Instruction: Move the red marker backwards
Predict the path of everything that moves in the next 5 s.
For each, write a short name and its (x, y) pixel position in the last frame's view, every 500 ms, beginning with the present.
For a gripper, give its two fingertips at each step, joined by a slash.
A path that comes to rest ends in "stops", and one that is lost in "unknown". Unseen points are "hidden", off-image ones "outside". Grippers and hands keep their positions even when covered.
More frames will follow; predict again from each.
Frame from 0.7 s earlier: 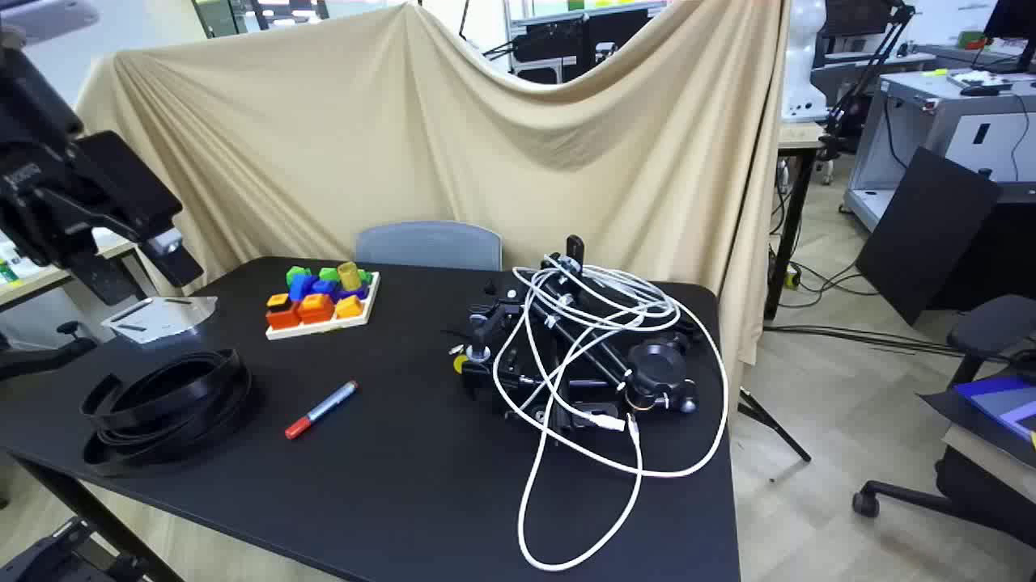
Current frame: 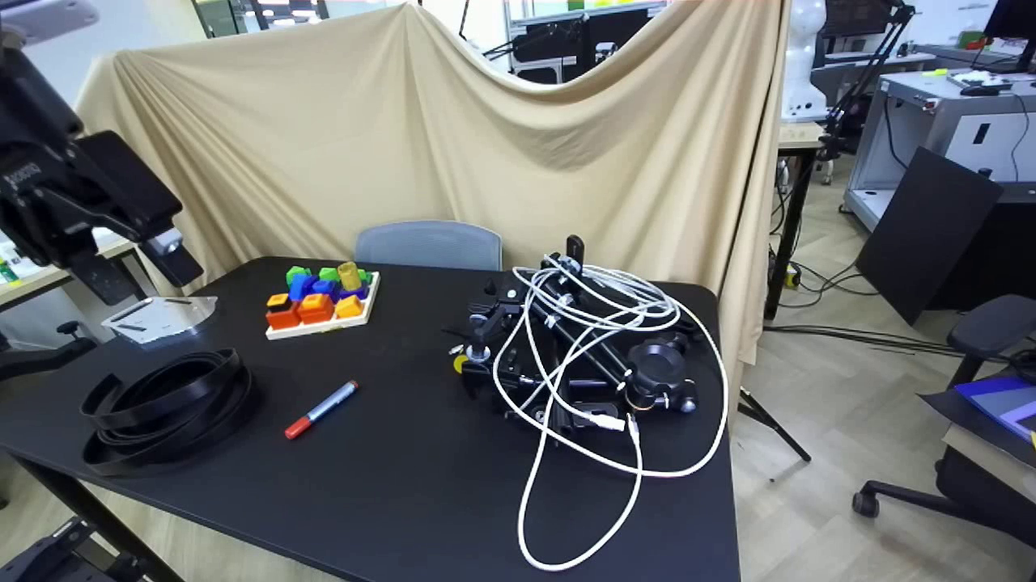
red-capped marker: (321, 411) (321, 411) (321, 411) (321, 411) (321, 411) (321, 411) (321, 411) (321, 411) (319, 409) (316, 401) (329, 379)
black two-finger gripper: (123, 297)/(189, 280) (174, 302)/(235, 291) (226, 306)/(281, 303) (268, 312)/(318, 317) (274, 331)/(321, 340) (280, 349)/(325, 363) (289, 366)/(329, 385) (301, 380)/(335, 401) (306, 390)/(333, 407) (318, 393)/(329, 400) (328, 371)/(341, 376)

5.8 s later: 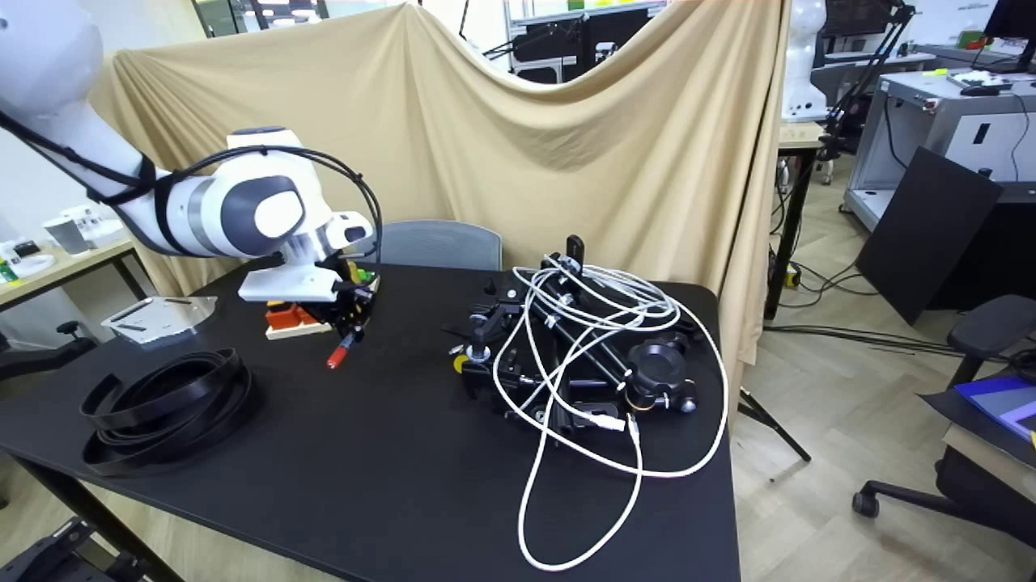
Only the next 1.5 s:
red-capped marker: (348, 343) (363, 348) (371, 348) (377, 351)
black two-finger gripper: (345, 335)/(359, 339) (358, 341)/(373, 346) (366, 343)/(379, 348) (359, 340)/(389, 347)

